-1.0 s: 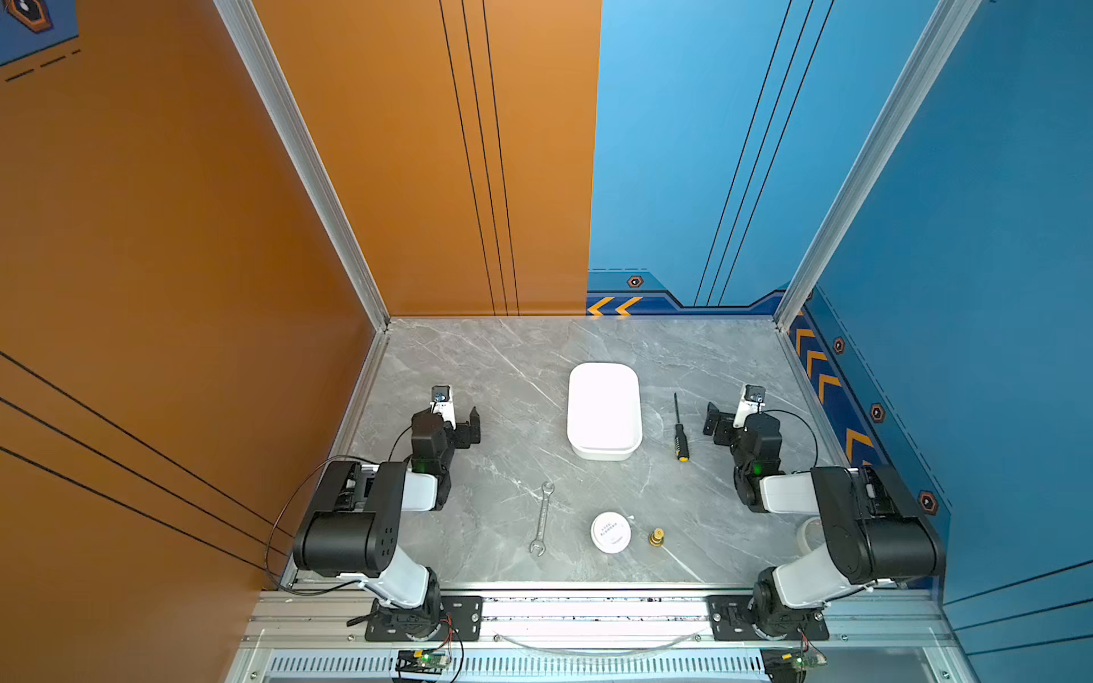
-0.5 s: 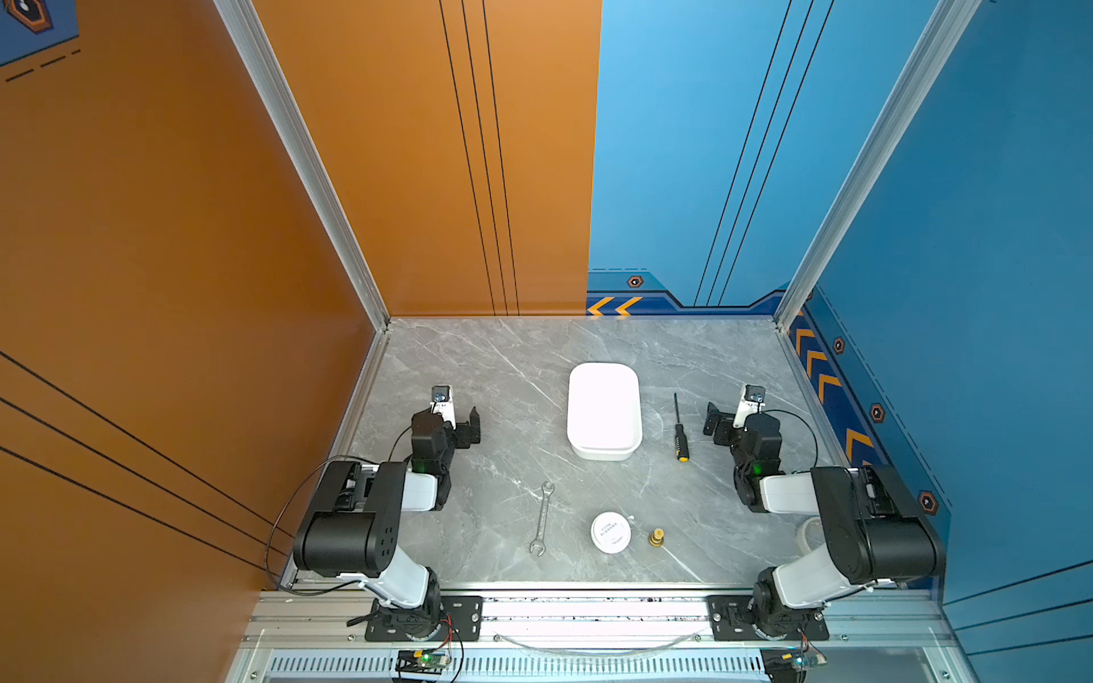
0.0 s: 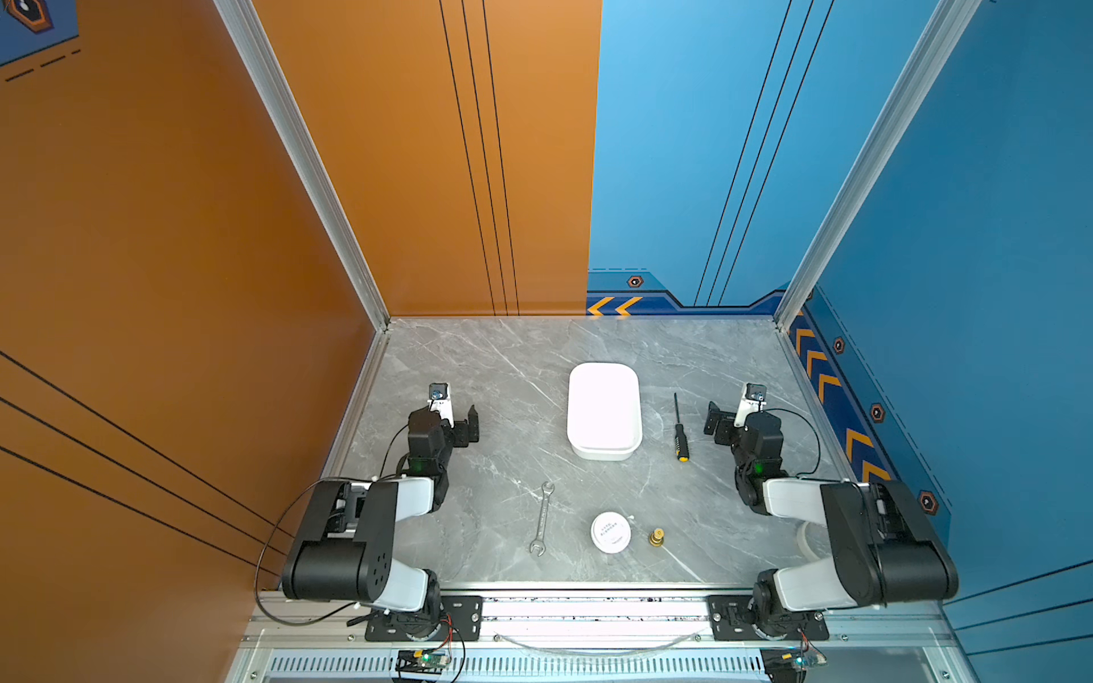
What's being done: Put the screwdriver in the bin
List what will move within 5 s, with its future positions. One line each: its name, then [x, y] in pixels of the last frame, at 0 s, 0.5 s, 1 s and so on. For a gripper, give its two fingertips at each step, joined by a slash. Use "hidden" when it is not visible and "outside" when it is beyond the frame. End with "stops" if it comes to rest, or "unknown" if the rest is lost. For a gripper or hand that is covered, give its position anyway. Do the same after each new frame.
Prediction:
black and yellow screwdriver: [680, 430] [680, 430] [680, 430] [680, 430] [677, 429] [675, 401] [630, 369] [617, 396] [611, 408] [611, 417] [611, 420]
left gripper: [476, 417]/[473, 405] [492, 399]/[493, 385] [517, 406]/[523, 390] [529, 409]/[538, 395] [534, 410]/[541, 398] [535, 408]/[543, 396] [536, 406]/[545, 394] [535, 406]/[543, 394] [535, 406]/[541, 394] stops
right gripper: [707, 415]/[710, 401] [687, 391]/[689, 379] [663, 427]/[686, 427] [667, 440]/[688, 440] [672, 442]/[685, 442] [671, 418]/[683, 418] [627, 389]/[639, 389] [610, 415]/[622, 415] [603, 425]/[617, 425] [603, 434]/[617, 434] [613, 430]/[632, 427]

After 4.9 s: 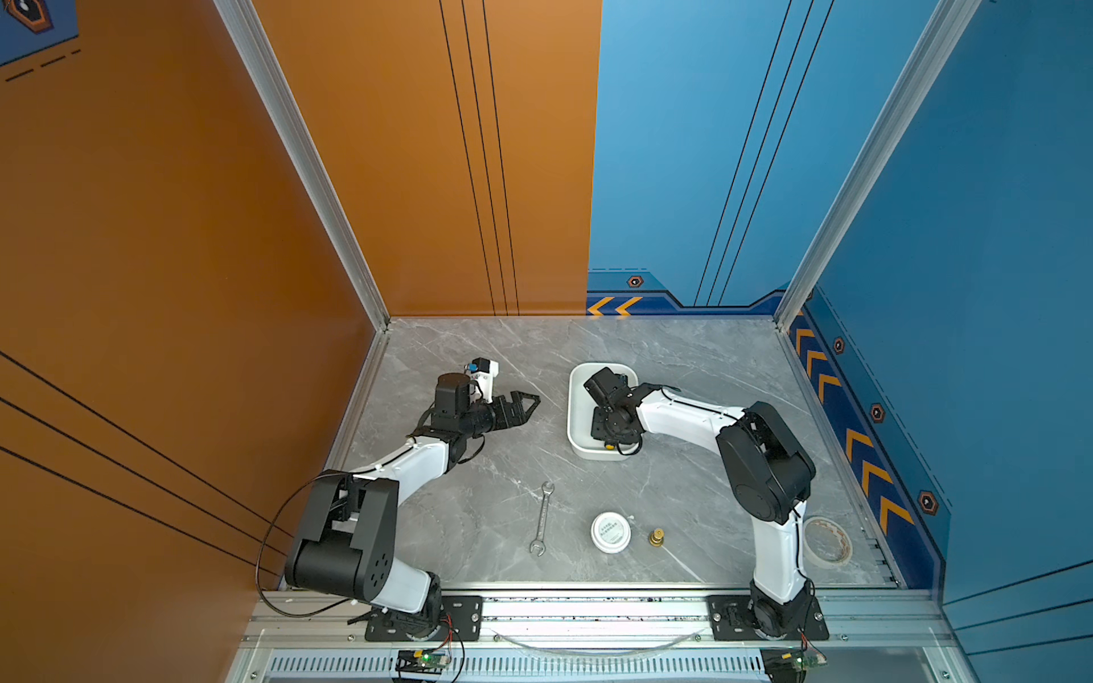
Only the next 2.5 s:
left gripper: [531, 410]/[540, 398] [515, 408]/[519, 396] [493, 409]/[493, 397] [471, 413]/[470, 401] stops
right gripper: [598, 435]/[620, 435] [655, 416]/[665, 406] [707, 412]/[710, 395] [719, 415]/[724, 401] [717, 420]/[721, 406] [708, 417]/[711, 404]

